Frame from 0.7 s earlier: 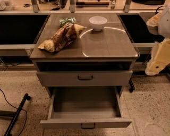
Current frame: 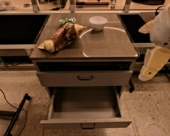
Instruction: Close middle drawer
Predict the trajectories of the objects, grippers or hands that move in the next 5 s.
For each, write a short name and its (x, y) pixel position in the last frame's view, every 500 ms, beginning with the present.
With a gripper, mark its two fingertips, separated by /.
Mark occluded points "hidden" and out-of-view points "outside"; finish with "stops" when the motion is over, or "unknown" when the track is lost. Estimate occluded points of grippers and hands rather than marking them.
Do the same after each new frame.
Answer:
robot gripper: (139, 31)/(142, 78) (120, 49)/(125, 94) (112, 63)/(117, 106) (108, 74)/(114, 115) (105, 85)/(110, 125) (103, 92)/(108, 130) (101, 98)/(107, 135) (101, 106)/(107, 135) (102, 116)/(105, 131) (103, 125)/(105, 129) (105, 126)/(107, 129)

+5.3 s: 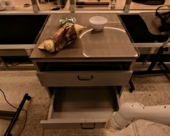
wide gray drawer with black handle: (86, 107) (86, 107) (86, 104) (86, 101) (86, 97) (86, 97) (85, 96) (85, 94) (86, 92) (85, 91) (85, 90)
robot gripper: (105, 126)/(107, 129) (106, 125)/(107, 128) (107, 122)/(108, 125) (108, 119)/(110, 121) (109, 114)/(110, 116) (109, 113)/(110, 115) (109, 110)/(110, 113) (109, 108)/(110, 111) (110, 107)/(110, 109) (110, 106)/(111, 108) (110, 103)/(111, 106)

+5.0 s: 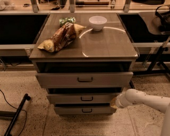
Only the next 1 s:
robot gripper: (110, 103)/(111, 106) (110, 101)/(111, 103) (110, 99)/(112, 101)

